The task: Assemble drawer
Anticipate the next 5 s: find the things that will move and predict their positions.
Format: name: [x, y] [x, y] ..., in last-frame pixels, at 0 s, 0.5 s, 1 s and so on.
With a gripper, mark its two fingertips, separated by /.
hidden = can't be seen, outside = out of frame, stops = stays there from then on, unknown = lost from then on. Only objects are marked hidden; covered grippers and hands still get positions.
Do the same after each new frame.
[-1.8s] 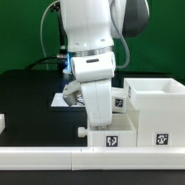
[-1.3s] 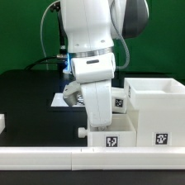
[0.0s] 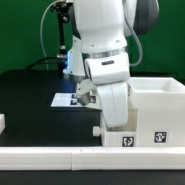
white drawer with knob: [125, 131] [125, 131] [125, 131] [125, 131] [145, 129] [147, 128] stops
gripper: [115, 128]/[115, 127] [114, 123]/[112, 116] [96, 125]/[93, 112] [96, 140]/[94, 125] [115, 138]/[112, 123] [122, 139]/[117, 125] [103, 138]/[101, 124] [76, 127]/[79, 114] [71, 118]/[79, 106] [75, 104]/[80, 95] [86, 95]/[86, 88]

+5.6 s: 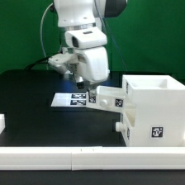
white drawer with knob: [108, 99] [108, 99] [108, 99] [108, 99] [111, 98] [95, 99] [84, 100] [75, 101] [73, 101] [81, 100] [92, 99]
gripper: [91, 95]/[81, 89] [105, 93]/[86, 89] [106, 93]/[83, 92] [105, 99]/[85, 98] [96, 99]/[92, 99] [85, 99]/[84, 98] [70, 99]/[69, 98] [55, 98]/[54, 97] [57, 97]/[57, 97] [78, 94]/[78, 94] [79, 93]/[79, 92]

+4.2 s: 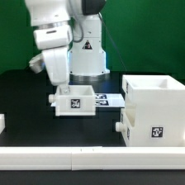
white drawer with knob: [75, 100] [86, 100] [95, 100] [103, 103] [108, 103] [108, 105] [106, 106] [105, 107] stops
gripper: [64, 94]/[64, 94] [78, 94]/[78, 94] [86, 93]/[86, 93] [90, 96]/[90, 96] [94, 96]/[94, 95] [95, 96]/[95, 96] [94, 97]/[93, 97] [93, 98]/[93, 97] [93, 98]/[93, 97] [93, 98]/[93, 98] [91, 98]/[91, 97]

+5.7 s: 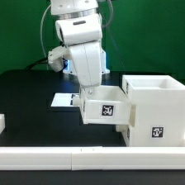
white drawer with knob: [104, 105] [104, 106] [104, 107] [105, 106] [105, 105] [105, 105] [108, 106] [110, 107] [114, 107] [124, 107] [132, 107]
gripper: [89, 95]/[89, 94] [88, 96]/[88, 95] [90, 96]/[89, 95] [88, 97]/[88, 97] [92, 95]/[92, 94] [92, 93]/[92, 92] [91, 97]/[91, 97] [99, 97]/[99, 96] [99, 97]/[99, 97] [114, 97]/[113, 96] [117, 98]/[115, 95]

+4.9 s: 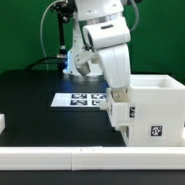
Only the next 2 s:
white drawer with knob: [132, 107] [132, 107] [132, 107] [141, 107] [149, 106]
gripper: [116, 98]/[115, 96] [115, 86]/[109, 77] [101, 108]/[98, 96] [121, 111]/[116, 99] [118, 112]/[114, 100]

